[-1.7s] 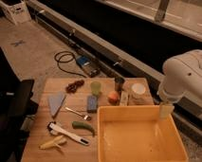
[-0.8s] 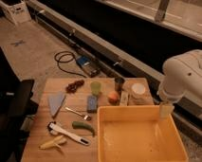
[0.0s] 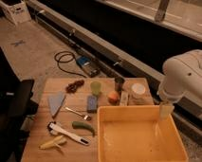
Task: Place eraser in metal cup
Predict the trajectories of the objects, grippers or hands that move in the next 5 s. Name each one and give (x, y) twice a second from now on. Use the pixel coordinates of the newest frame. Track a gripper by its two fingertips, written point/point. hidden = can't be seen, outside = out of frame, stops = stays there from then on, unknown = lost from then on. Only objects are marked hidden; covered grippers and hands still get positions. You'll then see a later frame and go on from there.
robot's right gripper: (162, 118)/(158, 96) (162, 118)/(157, 95) (147, 109)/(136, 88) (142, 99)/(124, 83) (143, 97)/(124, 82) (143, 94)/(125, 83) (142, 97)/(125, 85) (143, 96)/(126, 83) (141, 89)/(124, 79) (139, 93)/(121, 83) (134, 96)/(117, 87)

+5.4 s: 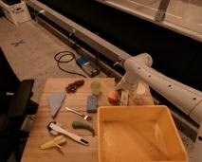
whiteboard eraser: (124, 99) (124, 99) (124, 99) (124, 99) (124, 99) (124, 99) (124, 99) (125, 96) (126, 90) (128, 81) (123, 79)
robot's right gripper: (132, 100)/(115, 91) (132, 101)/(115, 91) (133, 105)/(118, 95) (135, 107)/(120, 97) (133, 109)/(118, 99) (129, 107)/(119, 101) (124, 104)/(123, 103) (123, 99)/(122, 99) (129, 88)/(128, 87) (130, 80)/(129, 79) (124, 78)/(123, 77)

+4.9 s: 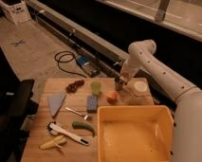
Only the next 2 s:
whiteboard eraser: (124, 78) (120, 80) (119, 81) (118, 81) (117, 82)
robot's right gripper: (125, 78)/(124, 77) (120, 79)/(119, 78) (122, 82)/(112, 78) (125, 84)/(110, 76) (128, 84)/(111, 76)

